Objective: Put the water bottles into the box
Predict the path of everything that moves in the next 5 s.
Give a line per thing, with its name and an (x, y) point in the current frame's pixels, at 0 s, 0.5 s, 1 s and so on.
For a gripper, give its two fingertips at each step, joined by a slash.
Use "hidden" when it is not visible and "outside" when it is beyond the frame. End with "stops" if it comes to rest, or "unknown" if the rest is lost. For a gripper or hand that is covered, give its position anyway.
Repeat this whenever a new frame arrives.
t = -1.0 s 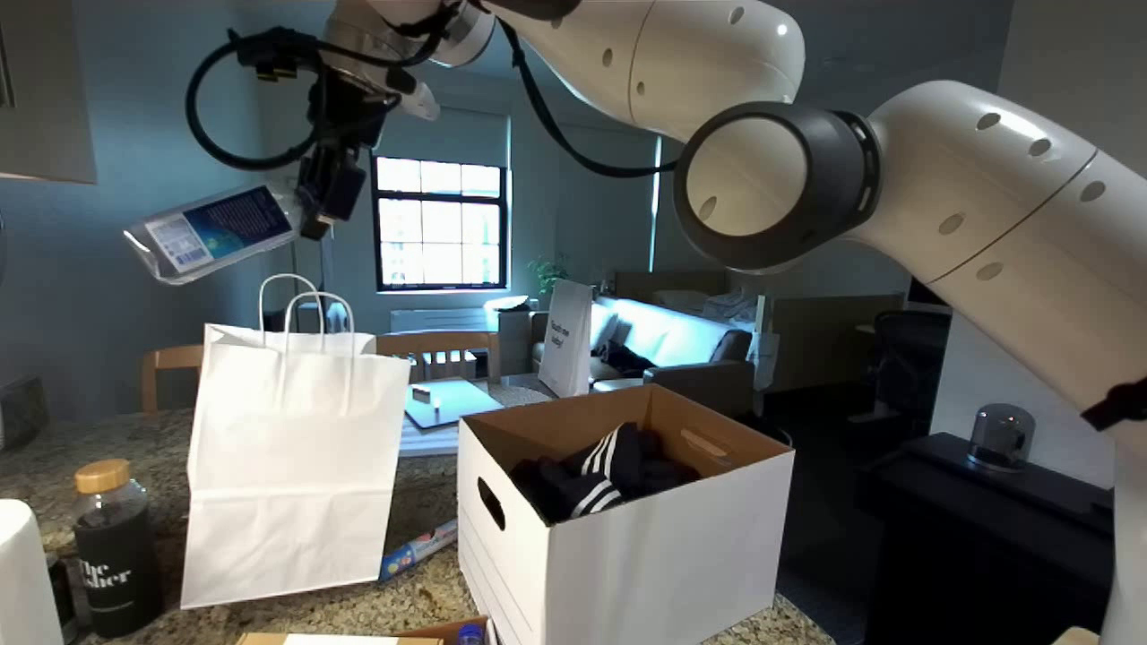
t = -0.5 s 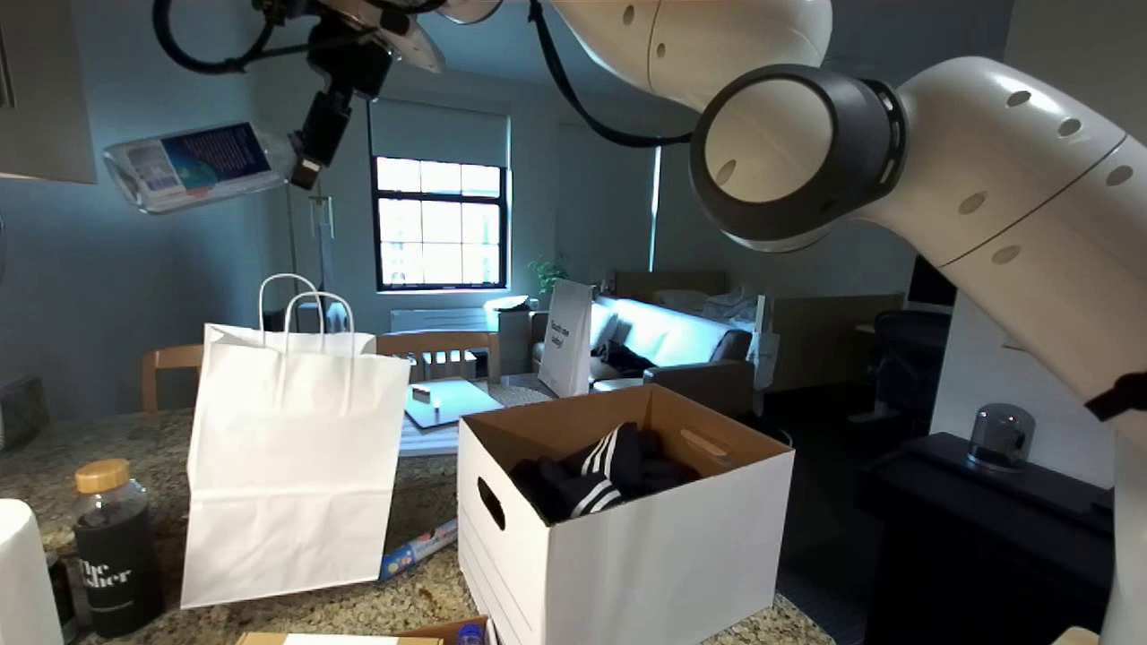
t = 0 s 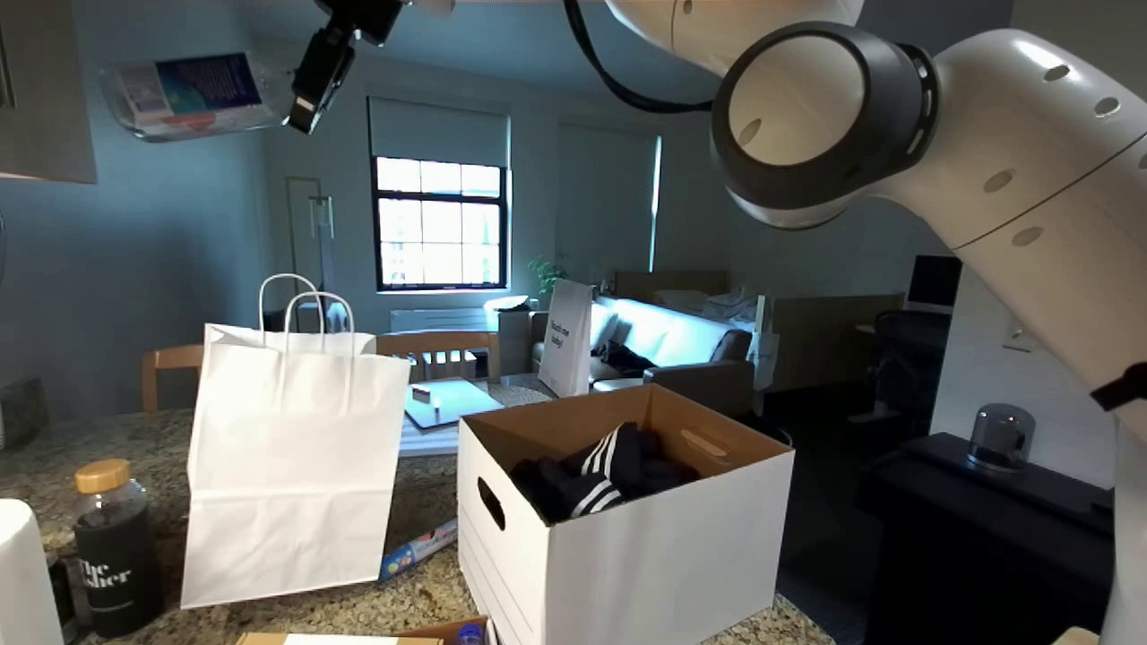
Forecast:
clear water bottle with blue label: (201, 97) (241, 32) hidden hidden (401, 34) (496, 73) (577, 162) (633, 269) (689, 375) (672, 433) (627, 473)
gripper: (297, 134)/(298, 135) (324, 78)/(326, 79) (367, 19)/(368, 20) (373, 3)/(374, 5) (427, 49)/(428, 49) (564, 81)/(564, 81) (662, 92)/(662, 93) (746, 68)/(745, 71) (768, 57)/(763, 81) (747, 68)/(748, 94) (720, 69)/(724, 87)

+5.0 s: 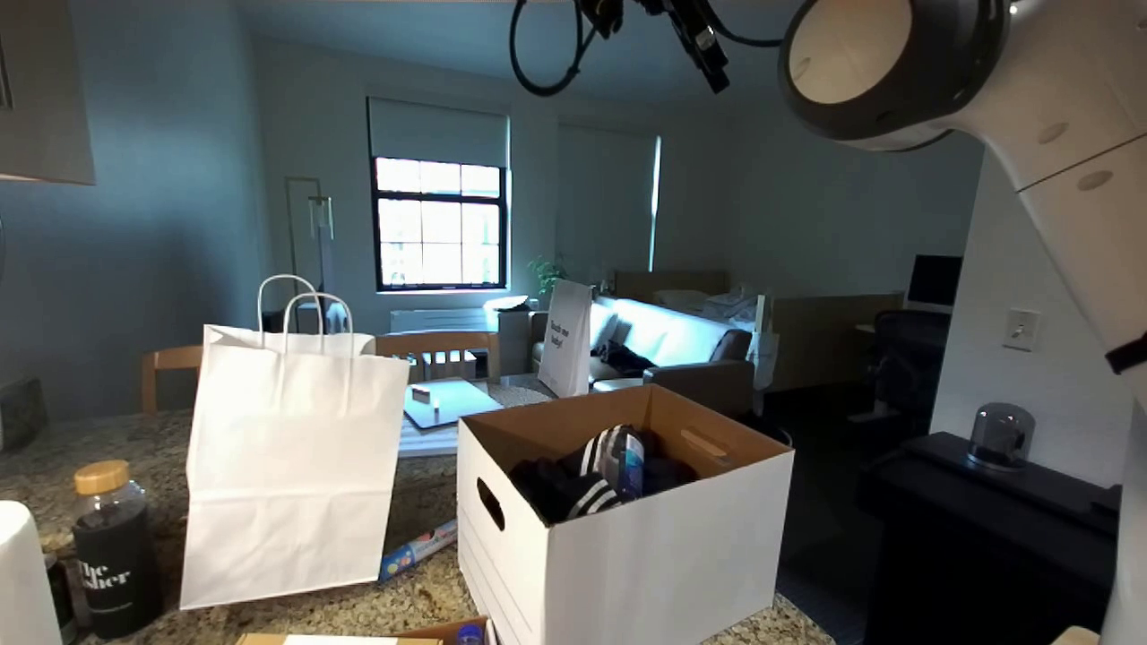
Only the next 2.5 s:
gripper: (720, 69)/(724, 87) (595, 85)/(605, 85) (454, 95)/(474, 86) (396, 69)/(414, 60) (502, 60)/(525, 51) (617, 57)/(642, 45)

